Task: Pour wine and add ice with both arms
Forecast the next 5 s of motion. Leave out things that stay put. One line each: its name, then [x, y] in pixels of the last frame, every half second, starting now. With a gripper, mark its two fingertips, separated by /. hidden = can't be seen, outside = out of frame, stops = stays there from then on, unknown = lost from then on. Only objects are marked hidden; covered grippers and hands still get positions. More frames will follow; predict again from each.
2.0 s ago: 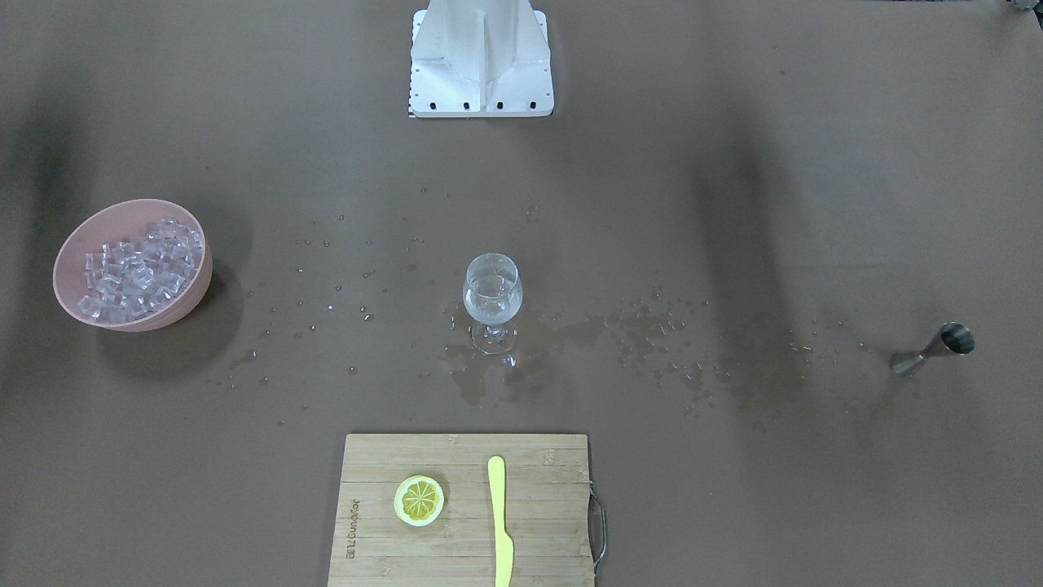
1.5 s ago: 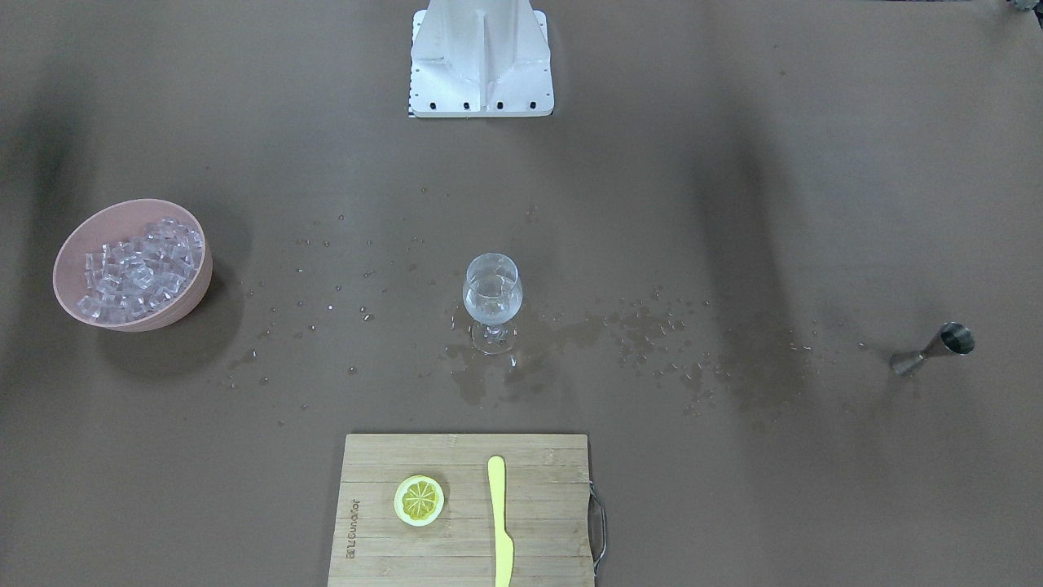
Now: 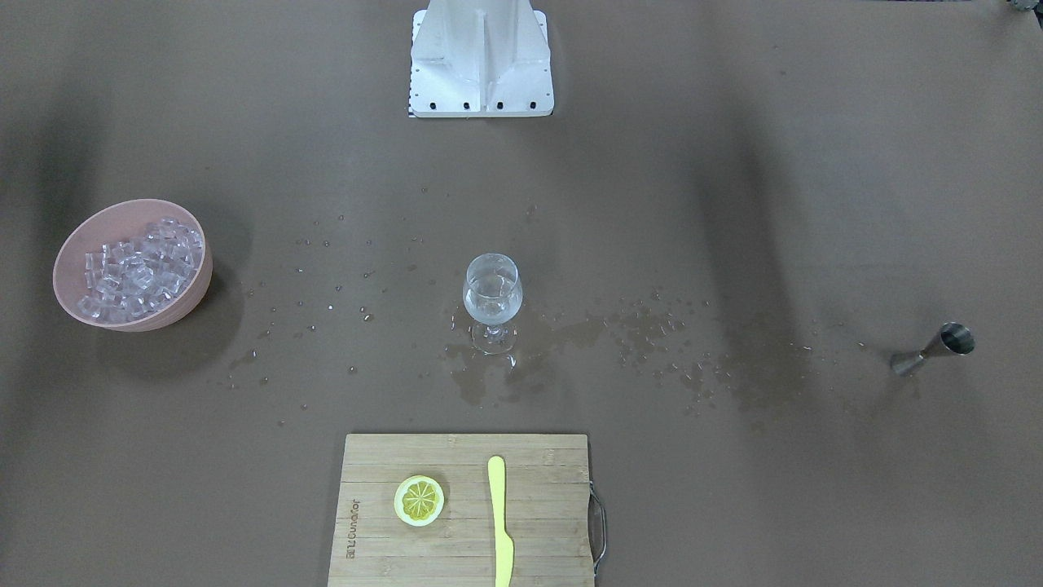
robot's left gripper: outside outside outside outside/[1036, 308] outside/[1028, 332] outside/[1005, 336] outside/[1021, 330] outside/[1006, 344] [1028, 331]/[980, 365] [1011, 339]/[964, 372] [1000, 338]/[953, 371]

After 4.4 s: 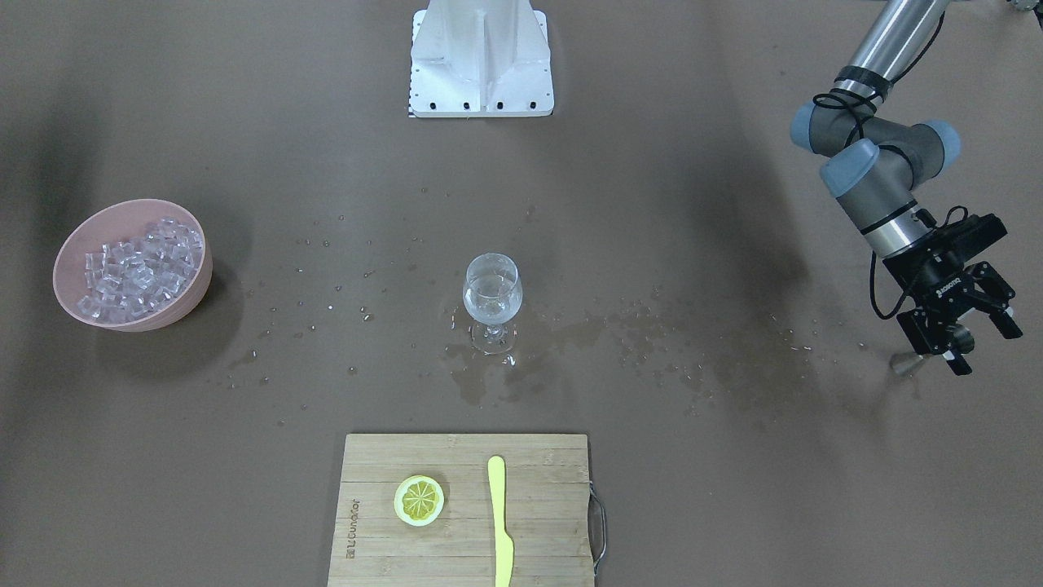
robot's left gripper: [1015, 338]/[968, 372] [1004, 338]/[956, 371] [982, 336]/[935, 367] [975, 335]/[927, 366] [971, 337]/[925, 366] [969, 343]/[930, 367] [965, 348]/[934, 366] [956, 349]/[929, 365] [950, 351]/[928, 364] [940, 357]/[926, 365] [935, 360]/[923, 367]

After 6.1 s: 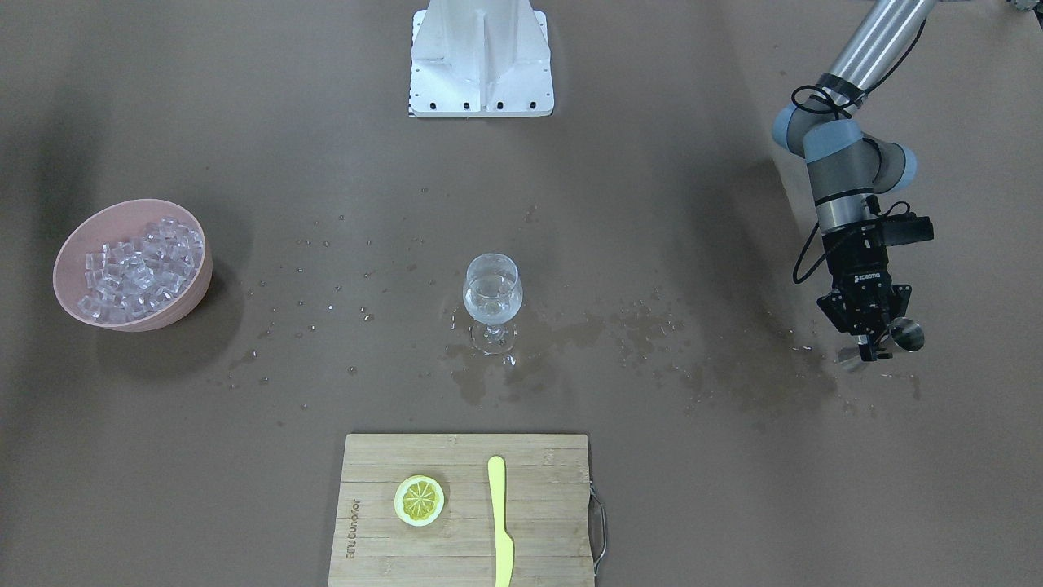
steel jigger: [882, 346] [848, 327] [810, 302] [766, 267] [715, 256] [662, 253] [609, 250] [572, 251] [549, 245] [540, 239] [538, 236]
robot's left gripper: [883, 359]/[871, 361] [847, 344]/[833, 343] [789, 309]/[775, 303] [749, 282]/[736, 273] [746, 275]/[734, 264] [681, 279]/[671, 267] [602, 273]/[594, 260] [572, 270]/[564, 257] [554, 265]/[547, 252] [543, 261]/[536, 249] [546, 253]/[539, 241]

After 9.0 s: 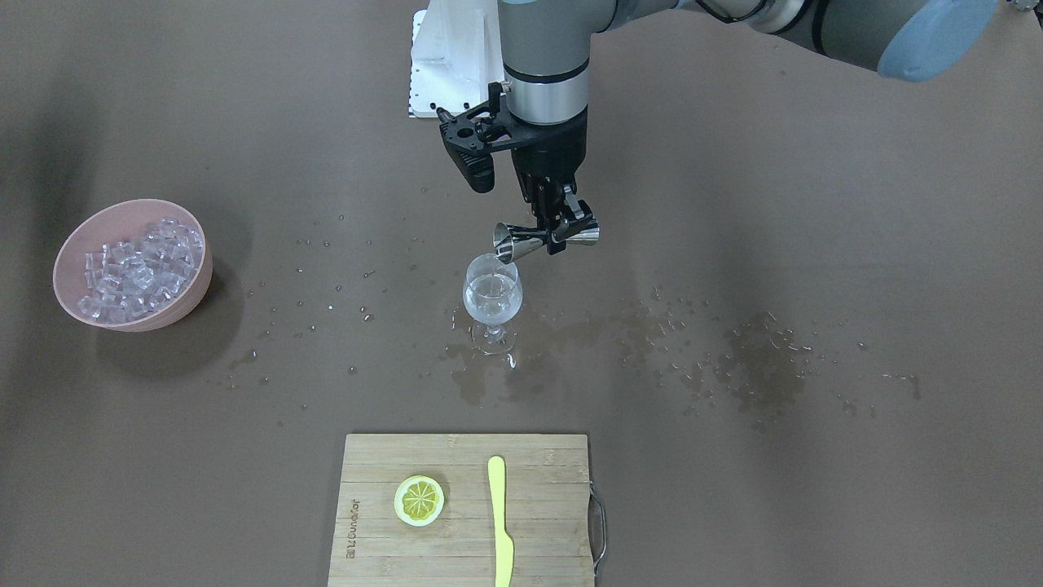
steel jigger: [544, 240] [547, 239] [549, 238] [549, 238] [549, 238] [566, 250] [703, 276] [842, 297] [891, 291] [937, 295] [982, 300]
robot's left gripper: [558, 250]/[550, 240] [566, 258]/[559, 248] [564, 253]/[557, 244] [557, 248]/[551, 239] [559, 251]/[552, 241] [606, 274]/[593, 263] [724, 295]/[706, 286] [840, 306]/[821, 300] [957, 308]/[940, 307] outside/[1029, 320] [1011, 312]/[997, 320]

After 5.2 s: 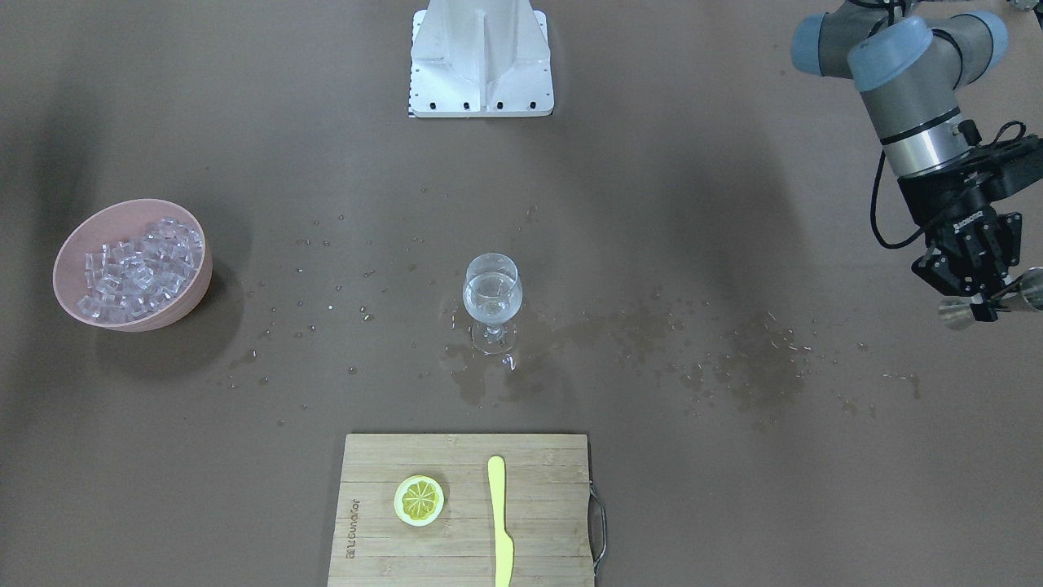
steel jigger: [997, 302] [924, 315] [857, 326] [853, 328] [848, 330] [844, 331] [839, 332] stops
robot's left gripper: [984, 313]/[972, 321] [883, 320]/[873, 327] [859, 337]/[849, 344] [849, 339]/[838, 346] [849, 339]/[839, 346] [856, 336]/[837, 348] [865, 321]/[820, 349] [864, 318]/[818, 346] [871, 306]/[821, 332] [884, 283]/[827, 304] [891, 272]/[828, 288]

